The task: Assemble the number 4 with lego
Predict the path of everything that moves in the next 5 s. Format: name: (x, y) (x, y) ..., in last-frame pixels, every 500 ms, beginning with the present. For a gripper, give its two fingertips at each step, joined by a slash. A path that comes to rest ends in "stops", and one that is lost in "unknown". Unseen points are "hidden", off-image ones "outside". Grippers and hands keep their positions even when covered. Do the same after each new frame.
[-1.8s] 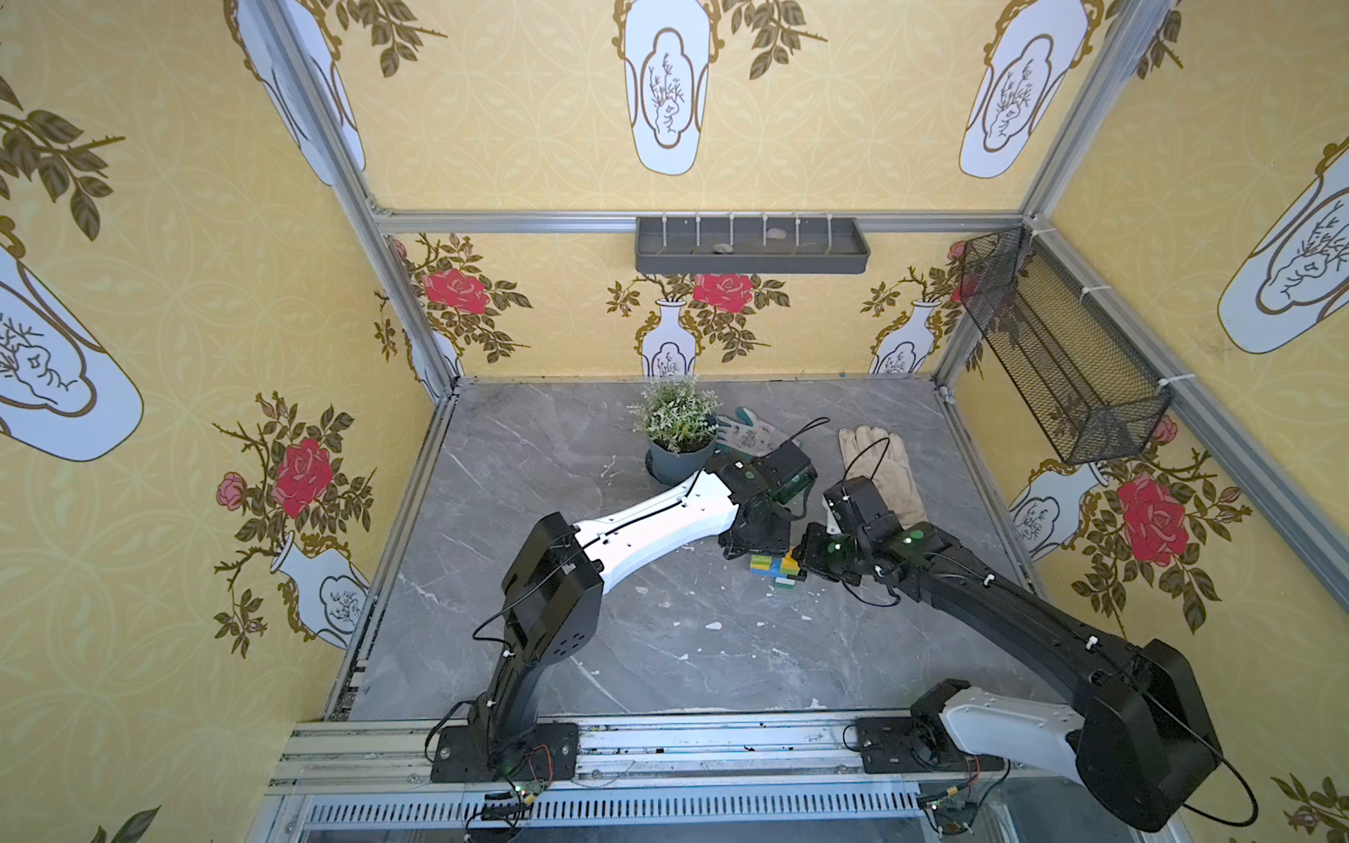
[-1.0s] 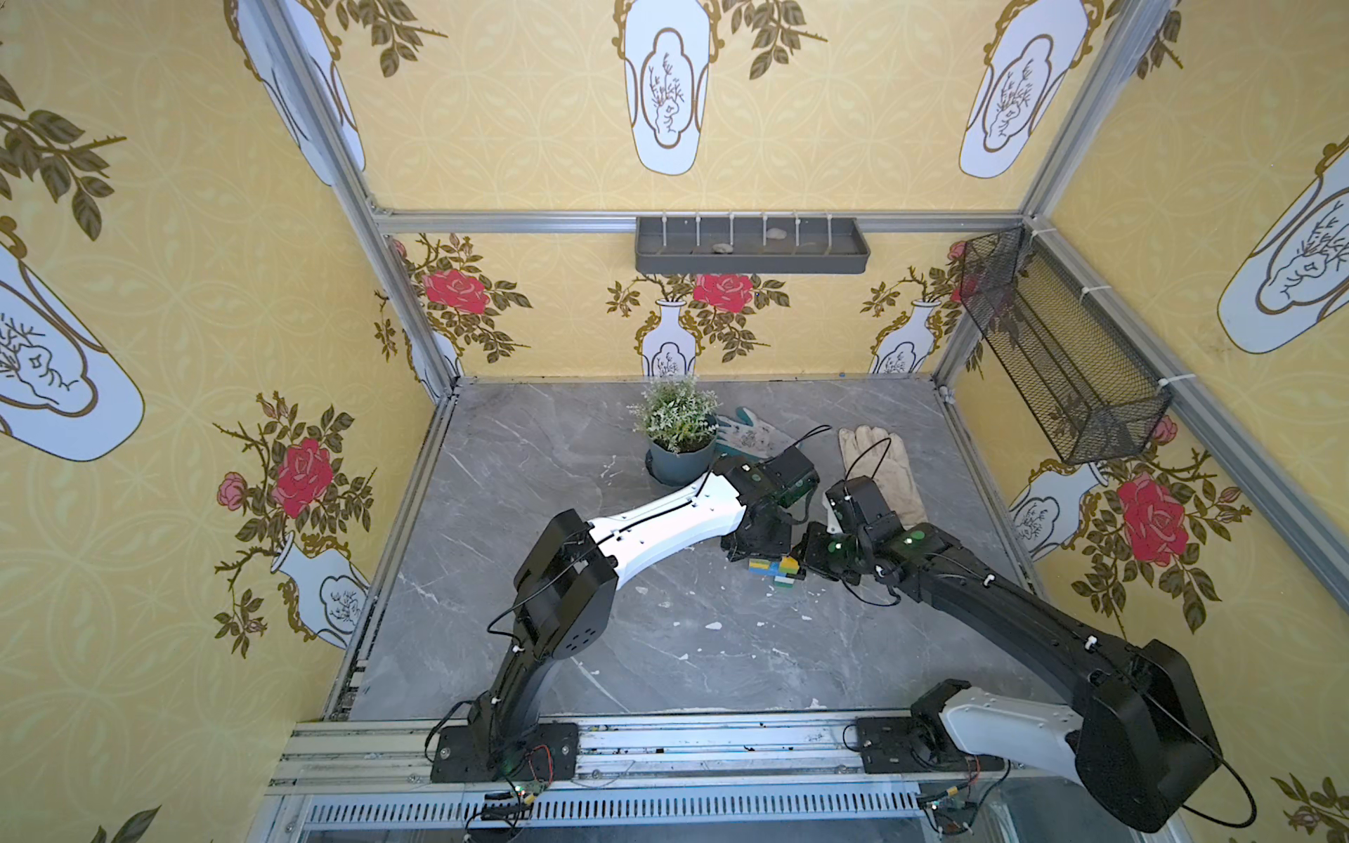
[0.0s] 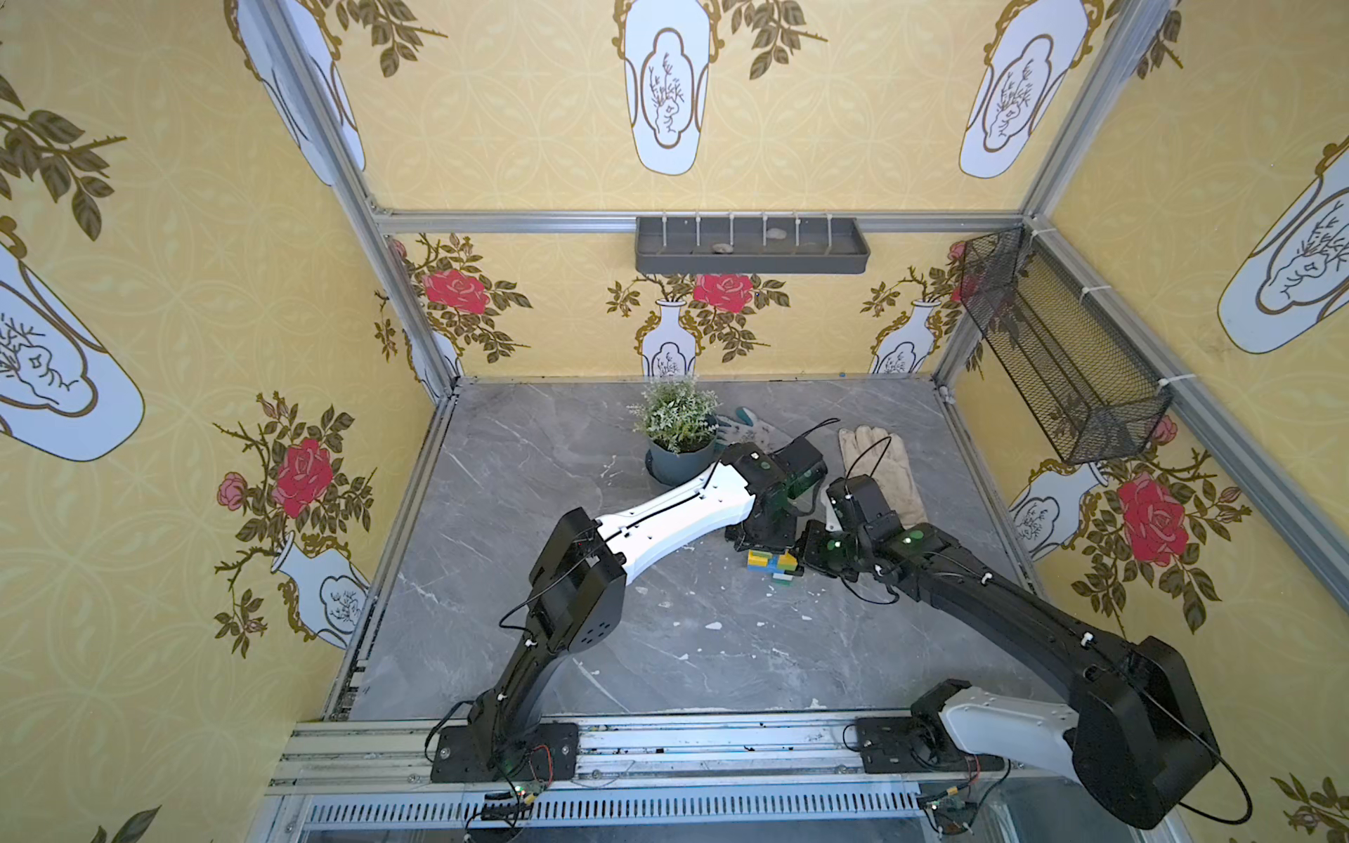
multicolored lego assembly: (776, 558) (774, 556) (774, 555) (774, 554) (774, 554) (774, 554) (774, 554) (774, 554) (759, 549) (745, 543) (739, 540)
robot's left gripper: (756, 543)/(773, 546) (750, 545)/(768, 547) (749, 545)/(767, 547) (748, 548)/(765, 548) (735, 550)/(771, 550) (689, 529)/(731, 524) (669, 544)/(708, 537) (672, 541)/(710, 535) (667, 539)/(704, 532) stops
robot's right gripper: (794, 557)/(799, 559) (793, 556)/(798, 558) (792, 554)/(797, 556) (792, 554)/(797, 556) (792, 554)/(797, 556) (793, 552)/(802, 555) (789, 550)/(806, 555) (788, 547)/(808, 552) (787, 553)/(817, 557) (784, 555)/(814, 558) (740, 558)/(779, 541)

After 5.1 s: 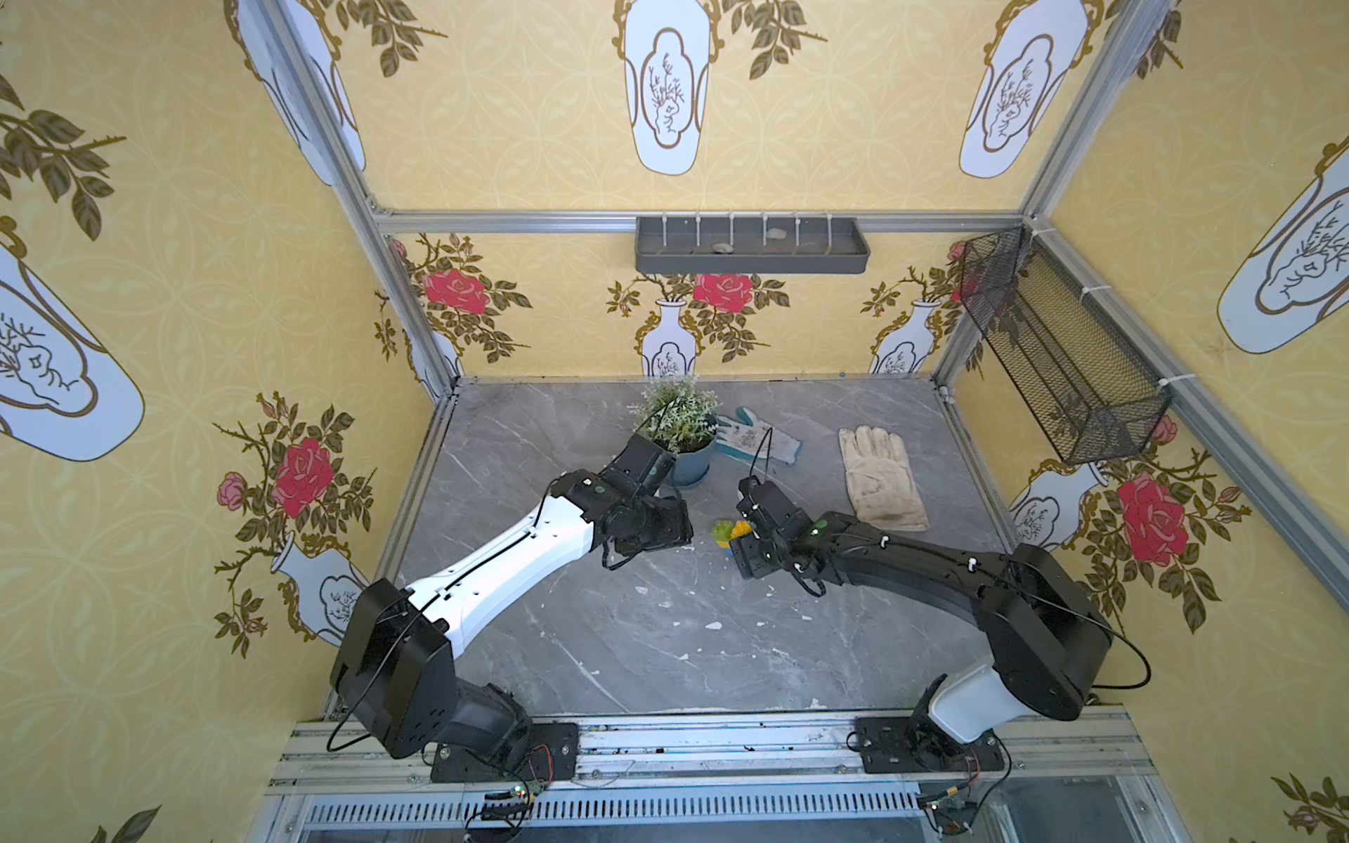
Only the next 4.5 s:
multicolored lego assembly: (738, 540) (747, 527) (747, 525) (723, 552) (715, 560) (723, 564) stops
robot's left gripper: (657, 540)/(692, 532) (656, 539)/(689, 532) (653, 536)/(686, 529) (646, 539)/(679, 531) (646, 541)/(679, 533) (648, 535)/(682, 527) (532, 448)/(586, 429) (447, 525)/(506, 510) (467, 518)/(524, 508) (469, 514)/(526, 504)
robot's right gripper: (739, 551)/(776, 535) (749, 537)/(770, 529) (753, 540)/(765, 537) (733, 555)/(743, 556) (727, 565)/(734, 572) (737, 553)/(760, 571) (811, 488)/(862, 496) (914, 510)/(968, 534) (910, 511)/(960, 530) (896, 508)/(946, 523)

